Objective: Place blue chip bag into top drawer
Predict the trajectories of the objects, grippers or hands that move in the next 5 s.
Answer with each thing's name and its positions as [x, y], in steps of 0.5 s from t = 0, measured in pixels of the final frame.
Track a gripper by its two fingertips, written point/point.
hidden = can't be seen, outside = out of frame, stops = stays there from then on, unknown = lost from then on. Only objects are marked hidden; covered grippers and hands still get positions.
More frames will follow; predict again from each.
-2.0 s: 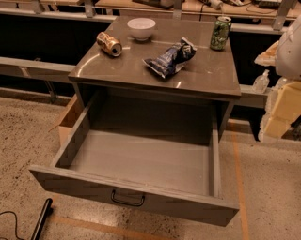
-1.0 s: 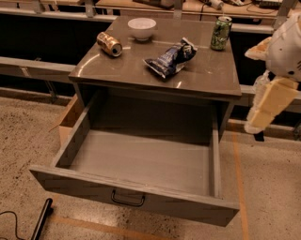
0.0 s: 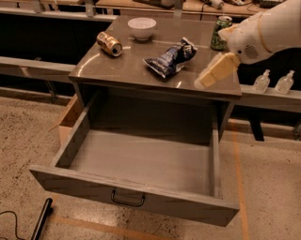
blue chip bag: [171, 59] [171, 59] [171, 59] [171, 59] [171, 59] [171, 59] [171, 59] [173, 57] [176, 56] stops
robot gripper with cream fingers: [198, 86]/[219, 33] [181, 78]/[207, 34] [180, 79]/[207, 38] [172, 81]/[202, 45] [164, 79]/[195, 47] [156, 77]/[188, 49] [148, 75]/[181, 50] [147, 70]/[179, 50] [149, 67]/[181, 49] [155, 64]/[179, 51] [162, 61]/[177, 53]

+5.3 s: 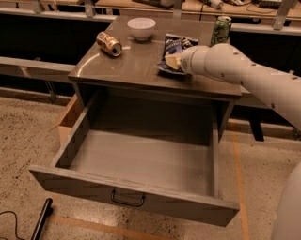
blue chip bag: [177, 55] [176, 57] [169, 63] [164, 71] [159, 78] [153, 88] [144, 104] [138, 118] [135, 131] [135, 143] [135, 156]
robot gripper with cream fingers: [166, 59]/[175, 54] [169, 60]/[177, 56] [167, 64]/[174, 59] [164, 72]/[171, 65] [161, 80]/[168, 72] [156, 90]/[163, 80] [147, 107]/[155, 96] [140, 121]/[147, 110] [136, 131]/[142, 119] [132, 141]/[139, 126] [129, 150]/[135, 132]

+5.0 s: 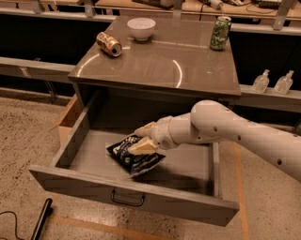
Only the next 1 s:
robot gripper with cream fingers: [129, 150]/[135, 132] [142, 144]/[148, 129] [154, 138]/[161, 125]

